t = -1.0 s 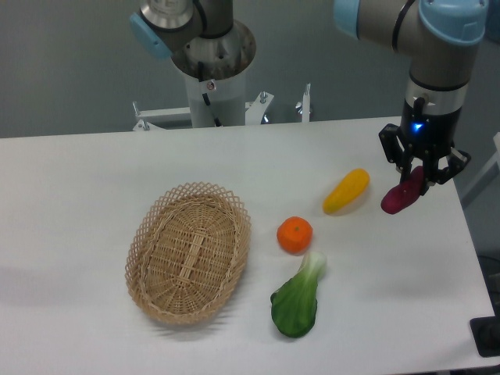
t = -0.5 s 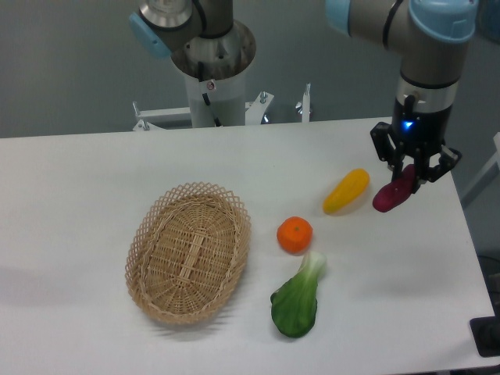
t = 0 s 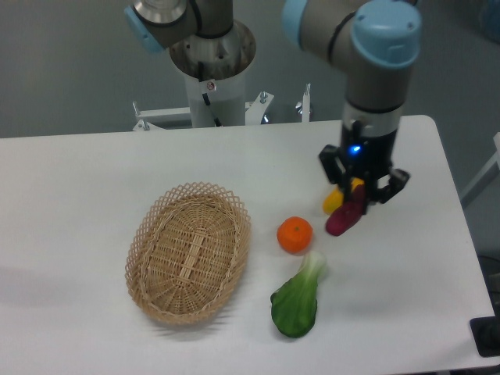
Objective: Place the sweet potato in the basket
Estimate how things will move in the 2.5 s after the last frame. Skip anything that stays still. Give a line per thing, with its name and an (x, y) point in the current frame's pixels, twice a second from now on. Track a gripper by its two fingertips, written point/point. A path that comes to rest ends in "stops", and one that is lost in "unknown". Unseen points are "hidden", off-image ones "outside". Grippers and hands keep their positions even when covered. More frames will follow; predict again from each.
purple sweet potato: (346, 213) (265, 240) (212, 251) (202, 251) stops
gripper: (358, 211)/(348, 207) (272, 235)/(263, 232) (225, 244)/(217, 241) (220, 241)/(213, 238) (213, 249)/(203, 243) (228, 254)/(191, 237)

